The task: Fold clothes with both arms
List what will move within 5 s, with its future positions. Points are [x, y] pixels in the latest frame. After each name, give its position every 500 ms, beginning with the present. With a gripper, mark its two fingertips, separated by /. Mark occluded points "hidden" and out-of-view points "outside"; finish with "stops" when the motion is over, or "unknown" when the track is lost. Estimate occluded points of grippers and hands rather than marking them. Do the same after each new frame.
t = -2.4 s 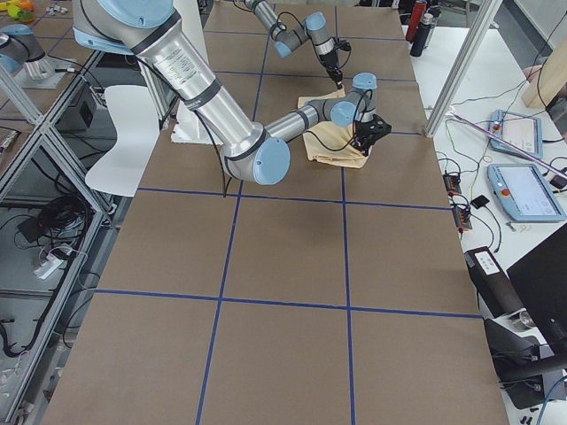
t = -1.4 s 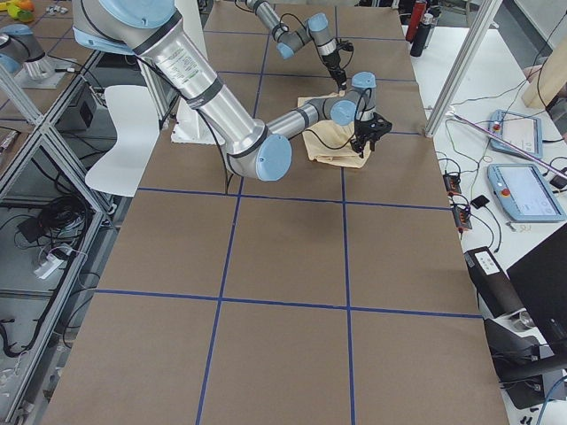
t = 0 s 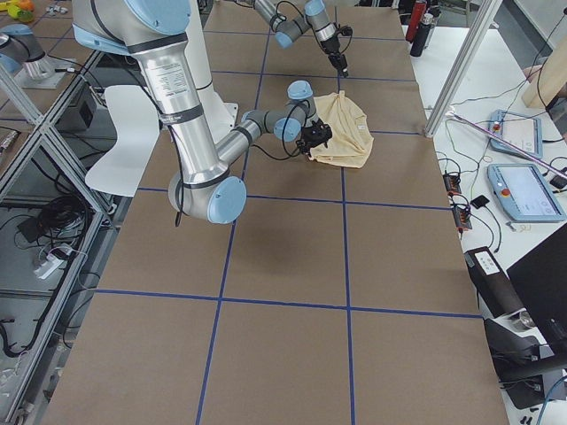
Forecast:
pale yellow shirt: [338, 131] [338, 131] [338, 131] [328, 132] [314, 134] [299, 136] [282, 139] [282, 139] [282, 139] [282, 139] [292, 134]
robot's left gripper: [343, 76]/[347, 77] [343, 76]/[347, 77] [342, 76]/[346, 77] [342, 76]/[346, 77] [341, 74]/[345, 75] [335, 74]/[338, 75] [314, 86]/[318, 88] [298, 95]/[302, 98] [292, 99]/[294, 102] [290, 101]/[292, 104] [295, 101]/[295, 101]
robot's right gripper: [325, 148]/[310, 156] [318, 149]/[304, 158] [318, 153]/[306, 161] [316, 158]/[315, 158] [297, 143]/[297, 143] [251, 130]/[251, 130] [236, 129]/[232, 131] [248, 124]/[231, 131] [261, 123]/[242, 131] stops

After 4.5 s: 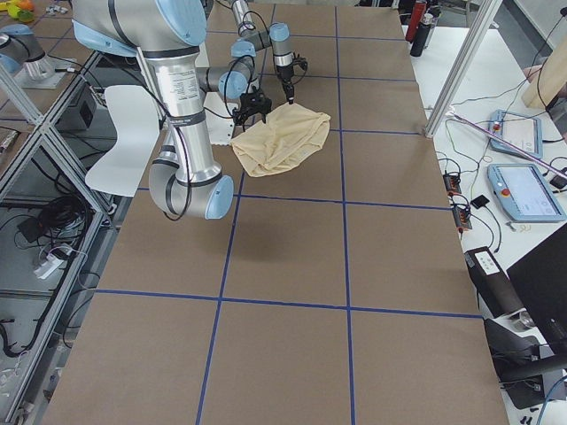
pale yellow shirt: [282, 139] [292, 135] [302, 130] [310, 127] stops
robot's left gripper: [290, 101]/[292, 104] [295, 101]/[295, 101] [329, 96]/[329, 96] [358, 103]/[358, 104] [355, 93]/[357, 97] [341, 77]/[344, 80] stops
robot's right gripper: [264, 123]/[245, 131] [264, 124]/[245, 132] [265, 124]/[246, 132] [272, 123]/[252, 131] [282, 124]/[264, 133] [280, 122]/[264, 133] [278, 126]/[265, 136] [275, 132]/[268, 137] [270, 134]/[270, 134] [268, 135]/[267, 135] [266, 134]/[262, 137]

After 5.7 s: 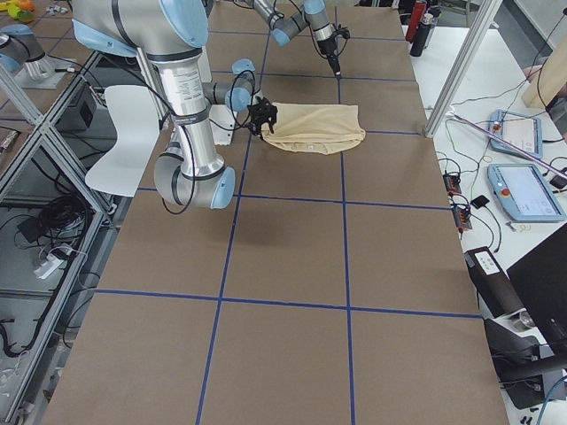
robot's left gripper: [338, 76]/[340, 80] [338, 76]/[340, 80] [338, 76]/[340, 80] [338, 76]/[340, 80] [338, 76]/[340, 79] [337, 75]/[339, 78] [336, 74]/[338, 77] [321, 81]/[324, 83] [291, 93]/[297, 94] [271, 101]/[278, 103] [268, 104]/[275, 105]

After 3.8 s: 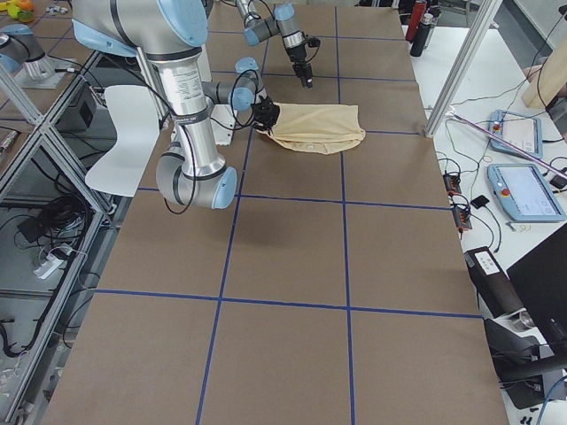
robot's left gripper: [304, 88]/[309, 89] [278, 98]/[285, 100] [268, 103]/[274, 105] [270, 104]/[276, 106] [271, 106]/[276, 107] [273, 104]/[273, 104] [268, 101]/[268, 101] [265, 94]/[265, 94] [276, 84]/[276, 84] [308, 84]/[308, 84] [327, 93]/[327, 93]
robot's right gripper: [271, 135]/[271, 135] [270, 135]/[269, 135] [270, 135]/[269, 135] [270, 135]/[269, 135] [270, 135]/[269, 135] [269, 136]/[269, 136] [263, 137]/[263, 137] [256, 130]/[255, 131] [268, 122]/[267, 122] [299, 126]/[298, 126] [318, 134]/[318, 134]

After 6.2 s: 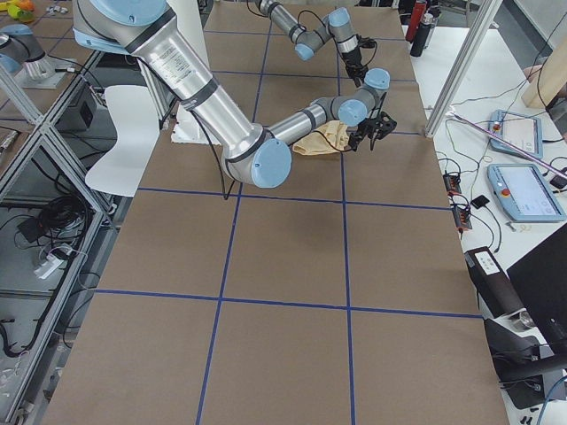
robot's left gripper: [359, 87]/[366, 89] [347, 70]/[350, 73] [342, 33]/[338, 39] outside outside outside outside outside outside stops
robot's right gripper: [368, 140]/[354, 151] [372, 164]/[361, 180] [369, 216]/[369, 239] [358, 261]/[365, 289] [344, 280]/[354, 311] [337, 285]/[348, 317] [341, 272]/[348, 303] [347, 255]/[351, 285] [340, 254]/[342, 284] [329, 255]/[331, 285] [329, 255]/[330, 285]

